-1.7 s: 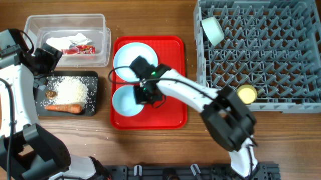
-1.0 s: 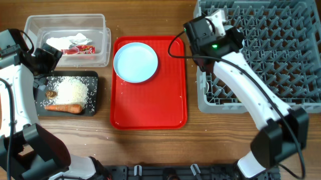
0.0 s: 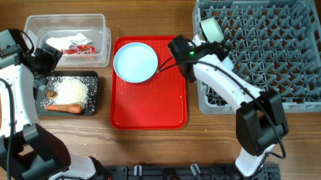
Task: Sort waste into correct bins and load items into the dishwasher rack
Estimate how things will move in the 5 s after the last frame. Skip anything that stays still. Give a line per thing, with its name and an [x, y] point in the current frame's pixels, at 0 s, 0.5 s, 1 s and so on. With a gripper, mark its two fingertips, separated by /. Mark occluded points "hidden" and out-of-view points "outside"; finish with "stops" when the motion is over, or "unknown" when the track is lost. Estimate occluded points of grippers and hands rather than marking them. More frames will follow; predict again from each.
light blue bowl: [223, 64] [218, 66] [216, 67] [216, 67] [216, 67] [216, 67] [216, 67] hidden [216, 67] stops
light blue plate: [135, 62] [135, 62] [135, 62] [135, 62] [135, 62] [135, 63] [137, 61] [156, 42] [214, 20] [246, 31] [240, 41]
robot's right gripper: [221, 59]/[230, 48] [207, 55]/[221, 37] [135, 68]/[153, 55] [138, 57]/[158, 52] [137, 64]/[158, 60] [148, 64]/[160, 66] [156, 67]/[156, 67] [173, 37]/[173, 37] [276, 10]/[277, 10] [273, 27]/[273, 27] [256, 31]/[273, 29]

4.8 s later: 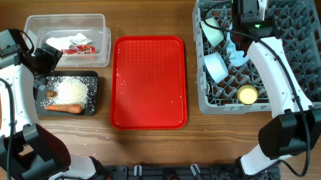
light blue plate: [239, 42] [241, 39] [243, 36] stops
robot's left gripper: [48, 78]/[60, 56] [48, 78]/[60, 56] [48, 78]/[60, 56] [48, 79]/[60, 56] [48, 78]/[60, 56] [48, 78]/[60, 56] [48, 79]/[60, 56] [41, 53]/[69, 40] [79, 91]/[105, 90] [84, 96]/[109, 95] [84, 96]/[109, 95]
robot's right gripper: [261, 29]/[272, 28] [252, 25]/[288, 24] [232, 45]/[264, 47] [230, 39]/[265, 33] [221, 89]/[249, 83] [217, 96]/[242, 90] stops

